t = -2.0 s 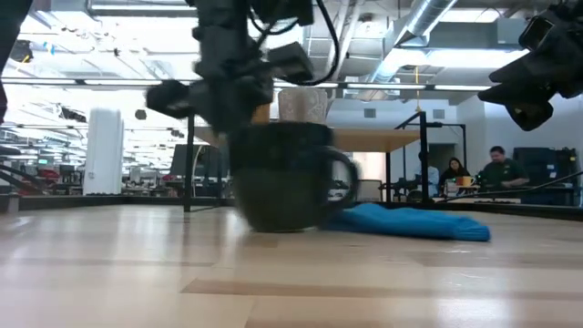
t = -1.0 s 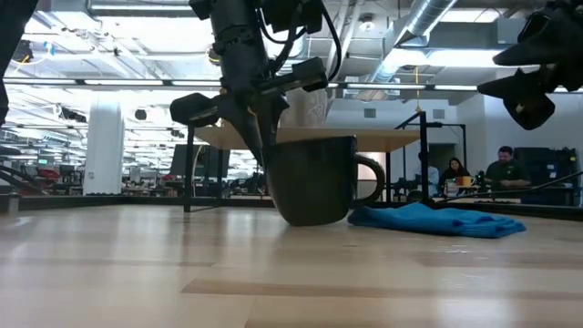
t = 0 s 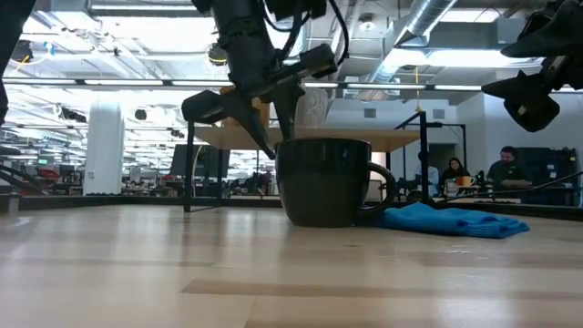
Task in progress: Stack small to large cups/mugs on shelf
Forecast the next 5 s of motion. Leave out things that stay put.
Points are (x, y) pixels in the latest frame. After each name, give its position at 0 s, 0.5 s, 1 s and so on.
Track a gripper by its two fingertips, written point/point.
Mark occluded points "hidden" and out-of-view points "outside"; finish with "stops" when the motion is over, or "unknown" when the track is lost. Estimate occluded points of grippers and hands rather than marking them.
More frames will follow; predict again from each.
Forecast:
robot's left gripper: (274, 159)/(289, 154) (258, 120)/(273, 117) outside outside (154, 17)/(154, 16) (119, 28)/(119, 28) (102, 41)/(102, 41) (135, 60)/(135, 60) (127, 58)/(127, 58) (144, 69)/(144, 69) (131, 77)/(131, 77)
robot's right gripper: (504, 53)/(484, 90) (504, 53)/(484, 90) (500, 55)/(482, 92) (477, 43)/(461, 77) (456, 35)/(445, 69) (454, 42)/(444, 74) (452, 43)/(444, 75) (452, 43)/(444, 75) (449, 46)/(442, 77) (439, 56)/(436, 84) (446, 46)/(438, 79)

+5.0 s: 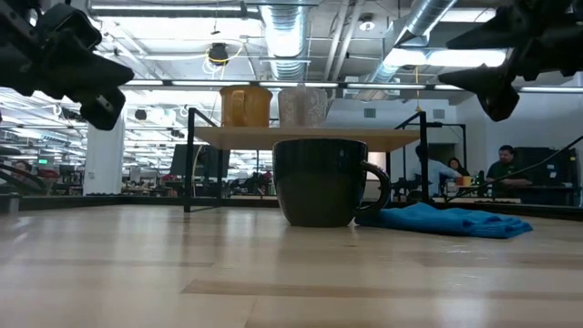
large black mug: (324, 182) (324, 182) (324, 182) (324, 182) (324, 182) (324, 182) (324, 182) (317, 182) (318, 182) (316, 177) (310, 162)
robot's left gripper: (132, 75)/(132, 75) (131, 74)/(131, 74) (131, 74)/(131, 74) (131, 74)/(131, 74) (129, 87)/(129, 87) (129, 87)/(129, 87) (128, 90)/(128, 90) (127, 93)/(127, 93) stops
robot's right gripper: (446, 45)/(438, 79) (445, 38)/(437, 75) (454, 17)/(437, 53) (429, 44)/(416, 74) (400, 71)/(398, 106) (399, 109)/(402, 142) (370, 135)/(373, 153) (350, 168)/(363, 177) (351, 174)/(364, 181) (356, 178)/(360, 181) (345, 159)/(350, 163)

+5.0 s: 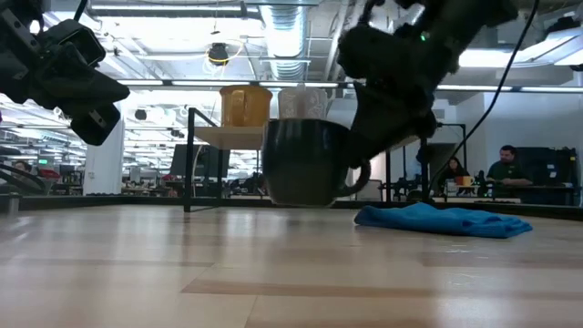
large black mug: (310, 162) (316, 135) (323, 108) (333, 90) (349, 88) (364, 86) (368, 89) (358, 105) (355, 110) stops
robot's left gripper: (127, 95)/(127, 95) (125, 95)/(125, 95) (106, 90)/(106, 90) (89, 83)/(89, 83) (84, 81)/(84, 81) (73, 75)/(73, 75) (73, 75)/(73, 75) (68, 72)/(68, 72) (58, 65)/(58, 65) stops
robot's right gripper: (345, 159)/(350, 163) (340, 121)/(345, 125) (339, 89)/(347, 94) (354, 75)/(363, 79) (368, 61)/(377, 64) (374, 73)/(383, 74) (370, 81)/(378, 82) (360, 99)/(368, 100) (355, 108)/(363, 109) stops

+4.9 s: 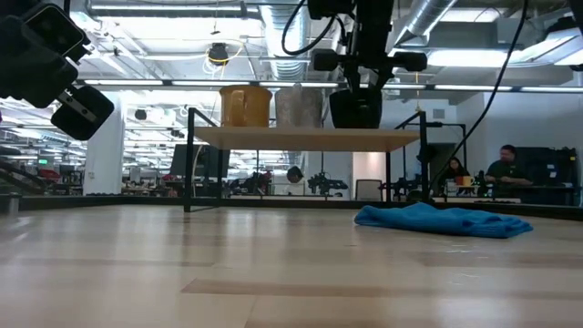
robot's left gripper: (58, 65)/(58, 65) (57, 65)/(57, 65) (57, 65)/(57, 65) (57, 65)/(57, 65) (50, 62)/(50, 62) (42, 58)/(42, 58) (44, 57)/(44, 57) (88, 28)/(88, 28) (121, 29)/(121, 29) (128, 20)/(128, 20) (128, 22)/(128, 22)
robot's right gripper: (354, 109)/(366, 110) (352, 111)/(368, 111) (350, 111)/(370, 111) (348, 109)/(369, 110) (347, 110)/(370, 111) (353, 103)/(378, 109) (349, 24)/(365, 37) outside outside outside (460, 16)/(455, 28)

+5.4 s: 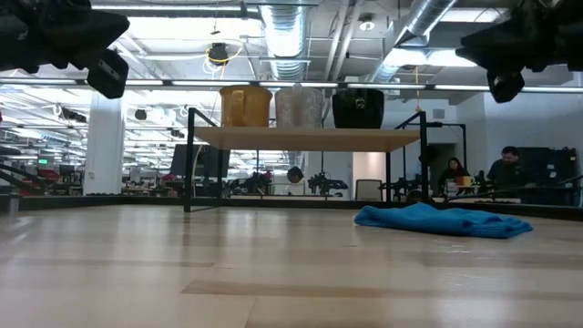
robot's left gripper: (128, 22)/(128, 22) (130, 32)/(130, 32) (154, 66)/(154, 66) (162, 89)/(162, 89) (161, 102)/(161, 102) (157, 89)/(157, 89) (157, 86)/(157, 86) (156, 86)/(156, 86) (156, 86)/(156, 86) (157, 87)/(157, 87) (160, 91)/(160, 91)
robot's right gripper: (461, 41)/(456, 52) (477, 30)/(468, 43) (475, 33)/(467, 45) (464, 44)/(458, 54) (462, 52)/(456, 62) (461, 58)/(456, 67) (458, 62)/(453, 71) (458, 69)/(453, 78) (457, 74)/(452, 83) stops

